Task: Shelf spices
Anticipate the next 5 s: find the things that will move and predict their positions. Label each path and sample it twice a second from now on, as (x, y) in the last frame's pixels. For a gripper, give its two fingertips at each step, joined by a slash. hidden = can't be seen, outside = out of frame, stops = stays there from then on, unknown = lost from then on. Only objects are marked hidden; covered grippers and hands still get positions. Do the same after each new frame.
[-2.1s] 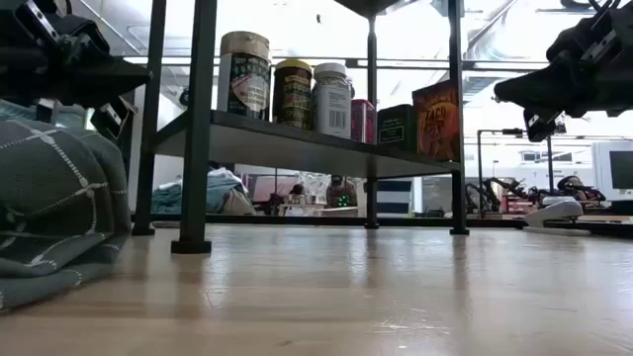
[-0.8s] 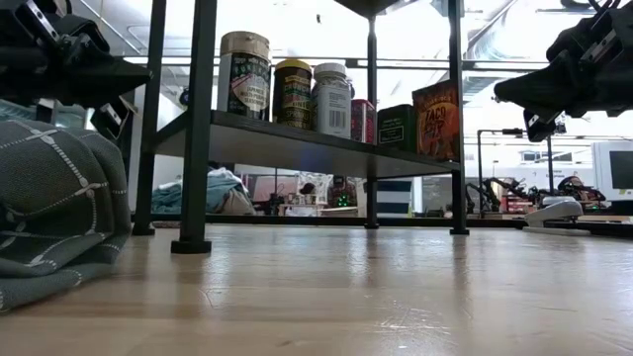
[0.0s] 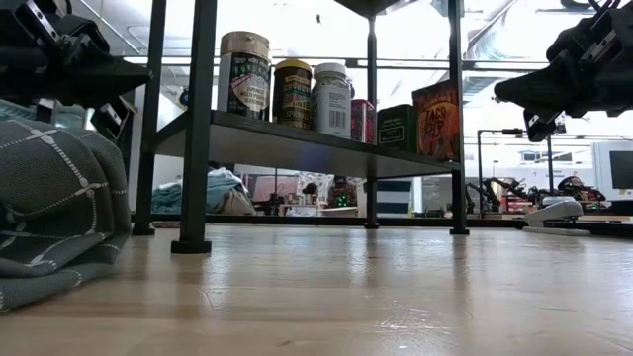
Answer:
black metal shelf rack: (305, 114) (305, 114) (305, 114) (305, 114) (304, 114) (298, 115) (279, 116) (269, 116) stops
orange taco mix packet: (436, 121) (436, 121) (436, 121) (436, 121) (436, 121) (431, 120) (405, 119) (393, 119) stops
green black pepper tin: (397, 130) (397, 130) (397, 130) (397, 130) (396, 130) (390, 130) (365, 132) (353, 132) stops
red spice tin: (358, 124) (358, 124) (358, 124) (358, 124) (358, 124) (349, 126) (320, 129) (307, 130) stops
large tan-lidded spice jar: (244, 78) (244, 78) (244, 78) (244, 78) (244, 79) (234, 85) (201, 99) (187, 102) stops
yellow-lidded spice jar: (293, 96) (293, 96) (293, 96) (293, 96) (292, 96) (283, 101) (252, 110) (239, 112) stops
white-lidded spice bottle: (331, 102) (331, 102) (331, 102) (331, 102) (331, 102) (320, 105) (285, 111) (270, 112) stops
robot's left gripper: (149, 76)/(149, 76) (149, 76)/(149, 75) (151, 62)/(151, 62) outside (191, 21)/(191, 21) (187, 33)/(187, 33) (164, 53)/(164, 53) outside outside (162, 21)/(162, 21) (150, 51)/(150, 51)
robot's right gripper: (494, 91)/(494, 91) (494, 91)/(494, 91) (494, 91)/(494, 91) (494, 91)/(494, 92) (494, 92)/(494, 92) (494, 91)/(494, 91) (494, 91)/(494, 91) (494, 90)/(493, 90) (483, 59)/(483, 59) (422, 86)/(422, 86) (396, 64)/(396, 64)

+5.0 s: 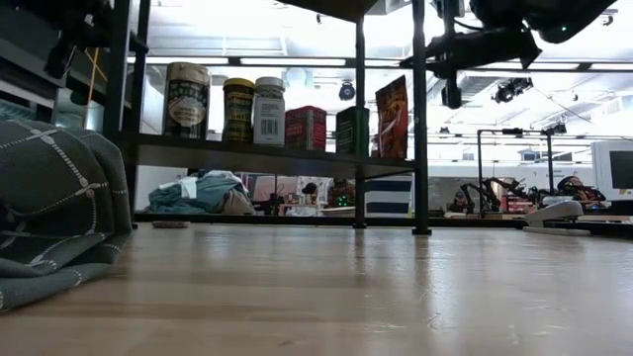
orange taco mix packet: (393, 119) (398, 98) (405, 81) (407, 78) (407, 78) (407, 78) (403, 81) (396, 90) (386, 103) (383, 108) (383, 108)
green black pepper tin: (352, 132) (353, 117) (355, 107) (355, 105) (355, 105) (355, 105) (355, 106) (352, 114) (347, 125) stops
red spice tin: (306, 130) (300, 117) (299, 109) (299, 108) (299, 108) (299, 108) (300, 110) (301, 118) (302, 128) stops
large tan-lidded spice jar: (186, 102) (165, 94) (156, 90) (155, 89) (155, 89) (155, 89) (164, 95) (174, 104) (188, 115) (192, 119) (192, 119)
yellow-lidded spice jar: (238, 112) (222, 103) (216, 96) (216, 95) (216, 95) (216, 95) (220, 100) (226, 108) (234, 119) stops
white-lidded spice bottle: (269, 112) (250, 99) (242, 91) (241, 90) (241, 90) (241, 90) (244, 94) (249, 104) (255, 116) stops
small glass jar: (383, 145) (398, 133) (407, 125) (408, 124) (408, 124) (408, 124) (410, 124) (404, 131) (394, 139) stops
robot's left gripper: (150, 51)/(150, 51) (139, 69)/(139, 69) (120, 65)/(121, 65) outside outside (60, 17)/(60, 17) (86, 31)/(86, 31) (108, 39)/(108, 39) (116, 61)/(116, 61) (124, 40)/(124, 40) (125, 9)/(125, 9)
robot's right gripper: (396, 64)/(396, 64) (422, 16)/(422, 16) outside outside (561, 12)/(561, 12) (511, 23)/(511, 23) (446, 2)/(446, 2) (433, 30)/(433, 30) (419, 56)/(419, 56) (412, 36)/(412, 36) outside

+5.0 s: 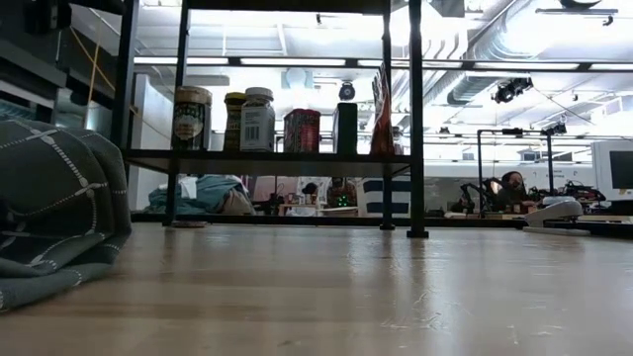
orange taco mix packet: (383, 108) (383, 108) (383, 108) (383, 108) (387, 104) (406, 86) (425, 68) (508, 113) (511, 152) (519, 170) (520, 190)
robot's left gripper: (125, 9)/(125, 9) outside outside outside outside outside outside outside outside outside outside
robot's right gripper: outside (434, 17)/(434, 17) (382, 26)/(405, 34) (355, 47)/(401, 58) (348, 78)/(393, 82) (368, 96)/(381, 96) (381, 24)/(381, 24) (509, 85)/(509, 85) (520, 117)/(520, 117) (522, 148)/(522, 148) (517, 148)/(539, 150)

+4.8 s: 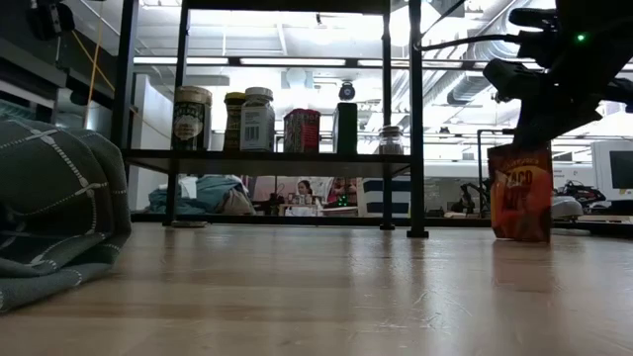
black metal shelf rack: (274, 117) (274, 117) (274, 117) (274, 117) (274, 117) (275, 117) (285, 117) stops
green black pepper tin: (345, 129) (345, 129) (345, 129) (345, 129) (345, 129) (346, 129) (359, 136) (364, 138) stops
red spice tin: (302, 132) (302, 132) (302, 132) (302, 132) (302, 132) (303, 132) (316, 137) (321, 138) stops
large tan-lidded spice jar: (192, 119) (192, 119) (192, 119) (192, 119) (192, 119) (193, 119) (210, 120) (217, 121) stops
yellow-lidded spice jar: (236, 123) (236, 123) (236, 123) (236, 123) (236, 123) (238, 123) (255, 126) (261, 127) stops
white-lidded spice bottle: (257, 120) (257, 120) (257, 120) (257, 120) (257, 120) (259, 120) (279, 124) (287, 126) stops
robot's left gripper: outside outside outside outside (135, 13)/(135, 13) outside outside (182, 7)/(182, 7) outside (143, 4)/(143, 4) (125, 37)/(125, 37)
robot's right gripper: (516, 146)/(524, 147) (507, 100)/(537, 102) (448, 15)/(477, 37) (407, 36)/(420, 46) (416, 77)/(416, 77) (400, 99)/(400, 99) (417, 94)/(417, 94) (386, 29)/(386, 29) (393, 53)/(393, 53) (380, 80)/(404, 86) (347, 107)/(377, 112)

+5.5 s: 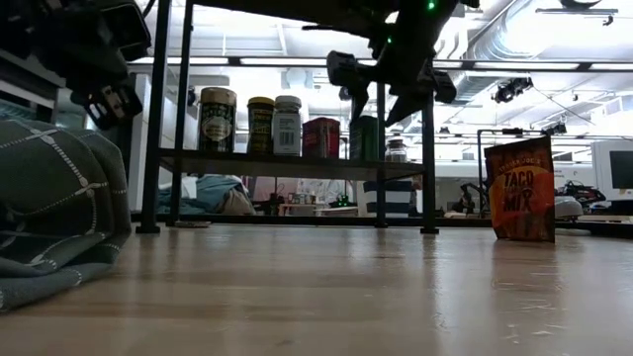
green black pepper tin: (364, 138) (364, 138) (363, 138) (366, 115) (450, 97) (503, 146) (539, 185) (555, 205) stops
robot's left gripper: (124, 74)/(124, 74) (131, 64)/(131, 64) (147, 40)/(147, 40) outside outside outside outside outside outside outside outside
robot's right gripper: (353, 122)/(384, 126) (350, 133)/(378, 134) (356, 147)/(369, 147) (361, 115)/(371, 117) (450, 92)/(461, 98) (519, 142)/(531, 146) (538, 188)/(552, 193) (540, 154)/(563, 163) (499, 55)/(521, 77) (412, 40)/(441, 61) (328, 47)/(352, 69)

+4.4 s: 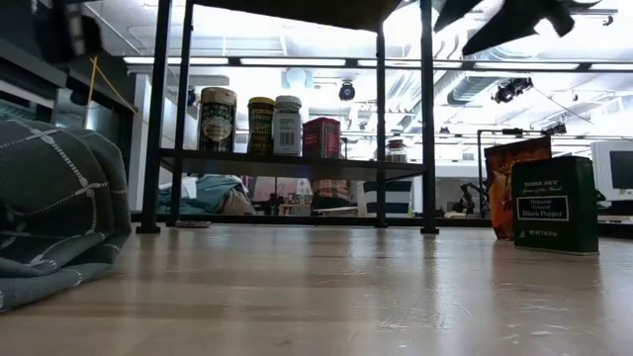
black metal shelf rack: (289, 117) (289, 117) (289, 117) (290, 117) (296, 117) (301, 117) (306, 116) stops
red spice tin: (321, 138) (321, 138) (321, 138) (323, 138) (328, 138) (332, 138) (339, 137) (348, 133) stops
large tan-lidded spice jar: (217, 121) (217, 121) (217, 121) (218, 121) (224, 121) (229, 120) (235, 115) (241, 102) stops
yellow-lidded spice jar: (261, 127) (261, 127) (261, 127) (262, 127) (268, 127) (273, 126) (280, 122) (287, 113) stops
white-lidded spice bottle: (287, 126) (287, 126) (287, 126) (288, 126) (294, 126) (299, 126) (308, 123) (320, 116) stops
small glass jar: (396, 152) (396, 152) (396, 152) (397, 152) (402, 152) (405, 152) (409, 152) stops
robot's left gripper: outside outside outside (138, 18)/(138, 18) (156, 37)/(156, 37) (178, 45)/(178, 45) (203, 46)/(203, 46) outside outside outside outside
robot's right gripper: (431, 33)/(458, 53) (331, 33)/(355, 57) (318, 56)/(343, 84) (333, 34)/(361, 69) (336, 22)/(364, 57) outside/(350, 30) outside/(348, 14) outside/(357, 11) (380, 60)/(409, 66) (357, 114)/(381, 121) (343, 115)/(360, 120)

